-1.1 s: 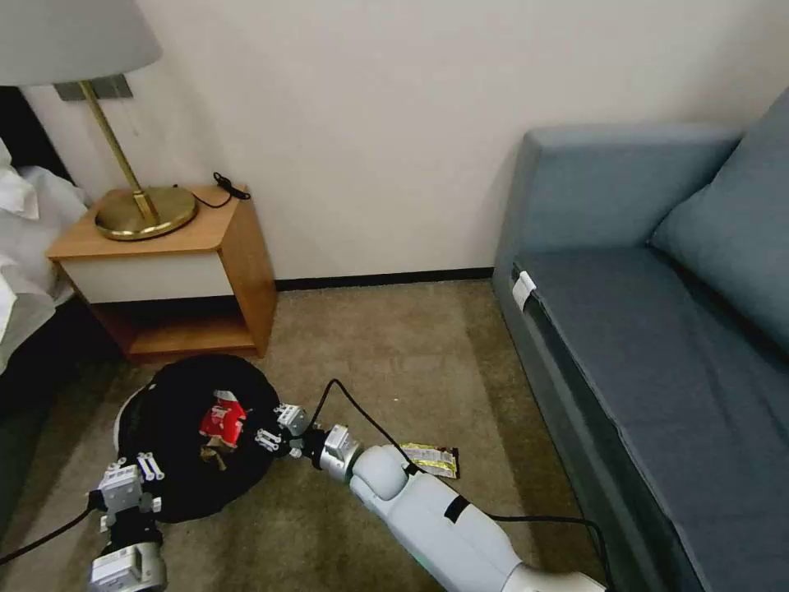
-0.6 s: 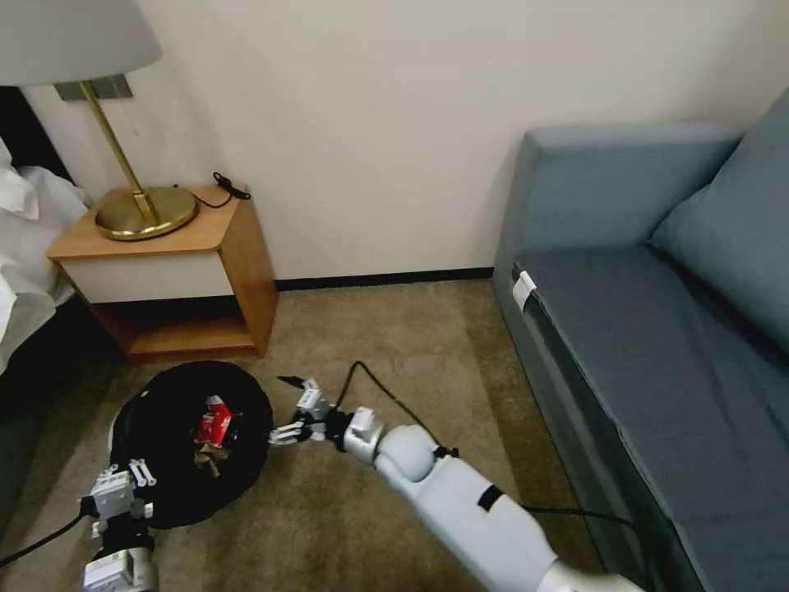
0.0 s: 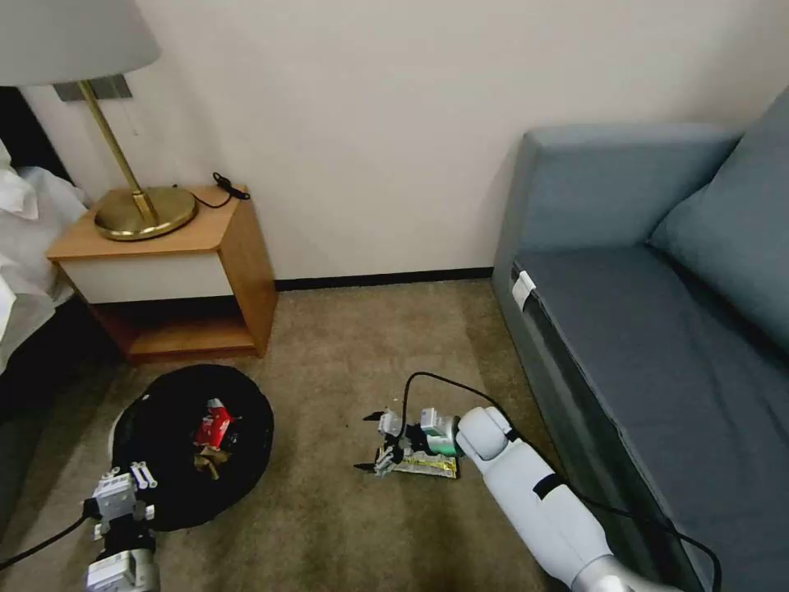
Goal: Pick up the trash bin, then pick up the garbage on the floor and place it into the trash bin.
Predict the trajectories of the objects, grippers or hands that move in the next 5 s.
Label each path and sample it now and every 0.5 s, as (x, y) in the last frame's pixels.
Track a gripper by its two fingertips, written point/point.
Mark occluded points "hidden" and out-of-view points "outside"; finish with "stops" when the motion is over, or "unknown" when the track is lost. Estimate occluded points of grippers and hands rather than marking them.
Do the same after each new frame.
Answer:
trash bin with black liner: (191, 446) (189, 449) (189, 451) (189, 451) (188, 450) (190, 450) (191, 446) (191, 446) (199, 446) (205, 451) (207, 450)
yellow and silver snack wrapper: (417, 460) (417, 460) (417, 460) (417, 460) (411, 460) (364, 429) (285, 396) (238, 400) (232, 420) (232, 425) (235, 440)
robot's left gripper: (126, 439)/(130, 438) (125, 442)/(129, 440) (126, 443)/(130, 441) (126, 443)/(130, 442) (124, 442)/(128, 441) (126, 442)/(131, 441) (129, 439)/(134, 438) (128, 438)/(132, 437) (137, 440)/(142, 439) (144, 444)/(149, 443) (144, 441)/(149, 440)
robot's right gripper: (366, 420)/(357, 465) (393, 434)/(384, 477) (410, 438)/(401, 478) (410, 447)/(405, 471) (405, 460)/(405, 460) (375, 432)/(375, 432) (279, 388)/(279, 388) (233, 394)/(233, 394) (243, 406)/(243, 406) (227, 409)/(227, 409) (225, 398)/(202, 422)

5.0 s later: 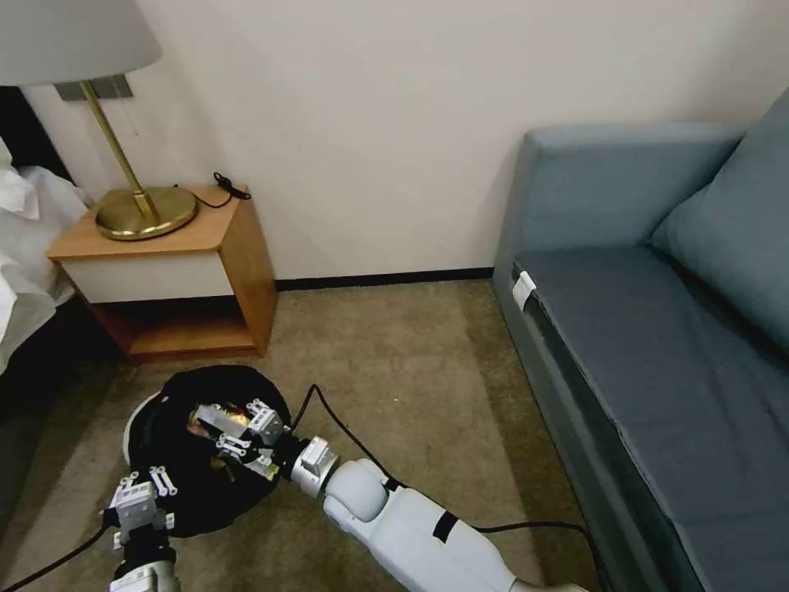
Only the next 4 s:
yellow and silver snack wrapper: (235, 440) (238, 449) (244, 453) (237, 455) (226, 457) stops
robot's left gripper: (144, 441)/(149, 440) (139, 445)/(144, 444) (138, 459)/(142, 457) (144, 463)/(147, 460) (129, 480)/(132, 477) (132, 488)/(148, 465) (59, 466)/(126, 427) (110, 365)/(180, 346) (157, 364)/(221, 351)
robot's right gripper: (225, 398)/(202, 422) (244, 384)/(202, 430) (265, 330)/(218, 365) (279, 319)/(232, 351) (283, 324)/(238, 356) (288, 336)/(244, 369) (306, 326)/(261, 356) (378, 319)/(333, 336) (422, 326)/(375, 339)

